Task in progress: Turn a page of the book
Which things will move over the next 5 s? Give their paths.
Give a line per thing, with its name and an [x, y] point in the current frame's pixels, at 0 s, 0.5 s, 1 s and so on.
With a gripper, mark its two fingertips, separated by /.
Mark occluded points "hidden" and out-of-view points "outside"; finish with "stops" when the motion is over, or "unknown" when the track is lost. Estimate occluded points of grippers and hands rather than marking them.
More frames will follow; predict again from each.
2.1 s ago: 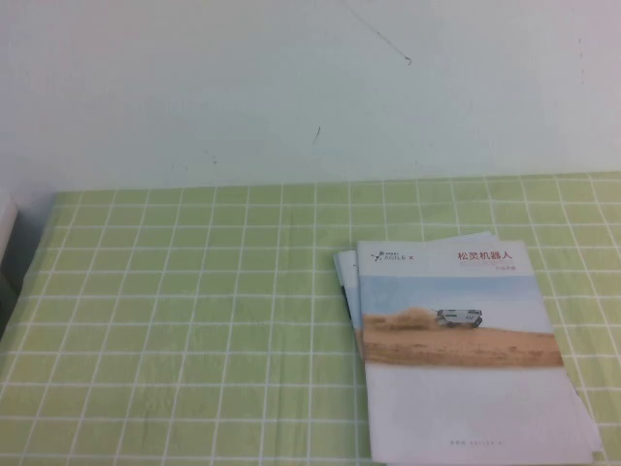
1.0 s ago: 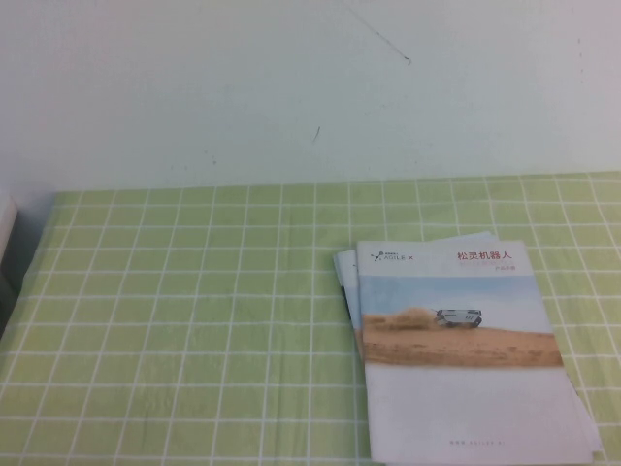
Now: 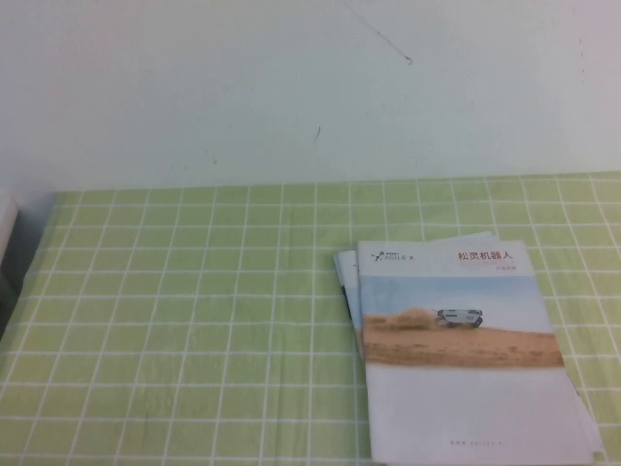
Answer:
robot's left gripper: outside outside outside outside outside [44, 356]/[44, 356] [172, 265]/[172, 265] [314, 289]/[314, 289] [369, 316]/[370, 316] [396, 372]/[396, 372] [379, 379]/[379, 379]
robot's right gripper: outside outside outside outside outside outside outside outside outside [608, 358]/outside [585, 342]/[619, 335]

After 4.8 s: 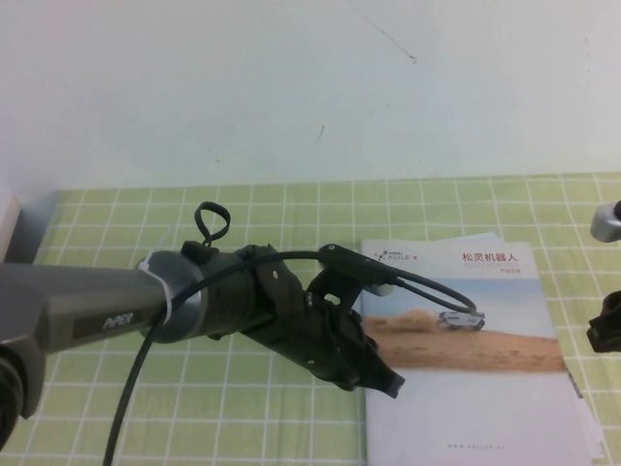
white booklet with desert photo cover: [465, 353] [465, 353] [465, 353] [465, 353] [465, 353] [465, 353] [465, 353] [465, 351] [468, 345] [468, 336] [461, 325]
robot's right gripper: [594, 341]/outside [546, 357]/[578, 351] [538, 349]/[569, 345] [527, 342]/[557, 339] [527, 343]/[555, 342] [527, 336]/[557, 338] [525, 335]/[556, 337] [521, 329]/[551, 332] [516, 310]/[545, 314] [476, 287]/[496, 291] [446, 257]/[455, 260]

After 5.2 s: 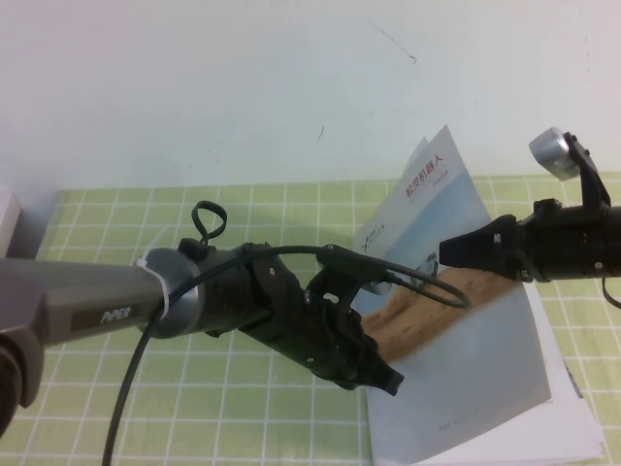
white booklet with desert photo cover: [458, 320] [452, 321] [443, 320] [436, 318] [435, 317] [435, 317] [435, 317] [434, 317] [432, 316] [429, 316] [433, 322]
robot's left gripper: [380, 383]/[380, 383] [378, 373]/[378, 373] [381, 297]/[381, 297] [529, 346]/[529, 346] [595, 426]/[595, 427] [522, 403]/[522, 404] outside outside [526, 441]/[526, 441] [508, 424]/[508, 424] [510, 415]/[510, 415]
robot's right gripper: [440, 252]/[447, 254] [421, 250]/[428, 251] [421, 248]/[427, 250] [421, 248]/[427, 250] [423, 234]/[430, 236] [430, 217]/[437, 220] [430, 216]/[437, 220] [429, 217]/[437, 220] [422, 217]/[430, 220] [411, 216]/[428, 222] [454, 207]/[472, 213]

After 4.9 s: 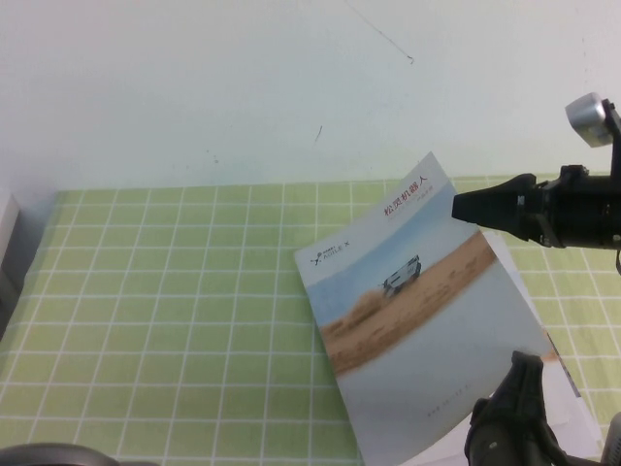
white booklet with desert photo cover: [433, 321] [434, 323] [434, 324] [435, 326] [435, 326] [435, 326] [433, 327] [431, 324] [428, 321] [421, 316] [394, 303]
robot's left gripper: [508, 418]/[508, 418] [507, 406]/[507, 407] [508, 405]/[508, 405] [508, 404]/[508, 404] [507, 404]/[507, 404] [504, 400]/[504, 400] [501, 397]/[501, 397] [496, 390]/[496, 390] [520, 392]/[520, 392] [515, 394]/[515, 394] [463, 349]/[463, 349]
robot's right gripper: [454, 206]/[471, 213] [456, 210]/[474, 215] [460, 212]/[476, 216] [519, 220]/[531, 225] [550, 283]/[556, 284] [555, 307]/[556, 307] [493, 351]/[494, 351] [485, 357]/[486, 357] [480, 348]/[481, 348] stops

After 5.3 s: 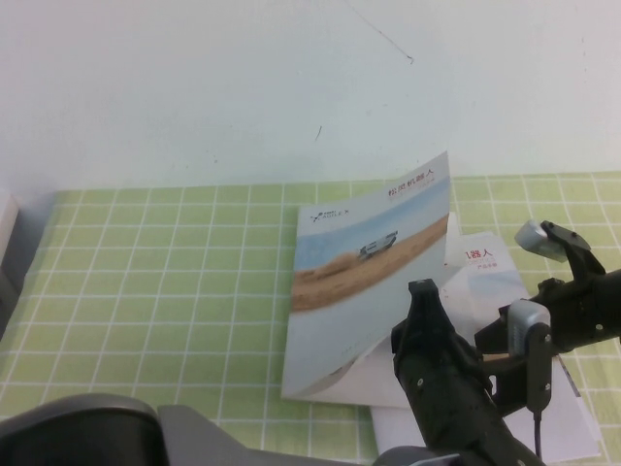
white booklet with desert photo cover: [378, 295] [378, 295] [377, 295] [376, 296] [346, 282] [304, 286] [290, 301] stops
robot's left gripper: [416, 322]/[416, 322] [410, 320]/[410, 320] [404, 314]/[404, 314] [361, 286]/[361, 286] [308, 252]/[308, 252] [206, 254]/[206, 254] [134, 279]/[134, 279] [166, 226]/[166, 226] [202, 156]/[203, 156] [121, 153]/[121, 153] [139, 211]/[139, 211]
robot's right gripper: [477, 344]/[478, 344] [461, 330]/[462, 330] [445, 347]/[446, 347] [446, 348]/[447, 348] [446, 349]/[447, 349] [447, 350]/[448, 350] [447, 351]/[448, 351] [447, 350]/[448, 350] [403, 311]/[403, 311] [348, 261]/[348, 261] [320, 300]/[320, 300]

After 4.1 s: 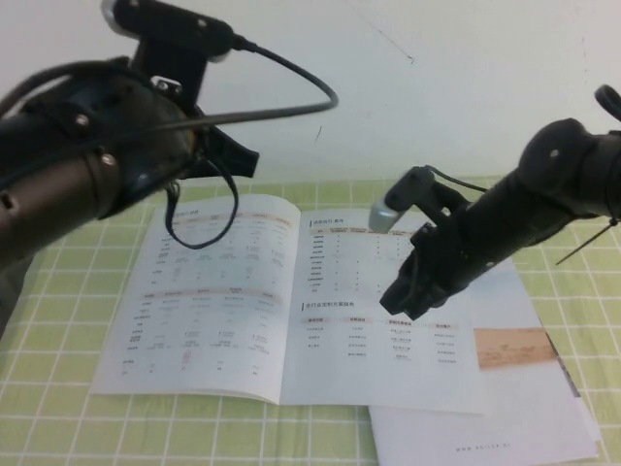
white booklet with desert photo cover: [288, 304] [288, 304] [288, 304] [296, 310] [316, 327] [341, 350] [356, 361] [356, 362] [356, 364] [360, 363] [361, 361]
robot's left gripper: [187, 139]/[187, 139] [116, 163]/[116, 163] [141, 213]/[141, 214] [142, 218]/[142, 218] [144, 218]/[144, 218] [145, 219]/[146, 219] [160, 216]/[160, 216] [321, 313]/[321, 313] [341, 400]/[342, 400] [303, 384]/[303, 384] [304, 367]/[304, 367]
robot's right gripper: [387, 302]/[388, 302] [337, 264]/[337, 264] [314, 306]/[314, 306] [303, 327]/[303, 326] [328, 339]/[328, 339] [352, 360]/[352, 359] [398, 294]/[398, 294] [489, 313]/[489, 313] [498, 337]/[498, 337] [514, 374]/[514, 373] [509, 348]/[509, 348]

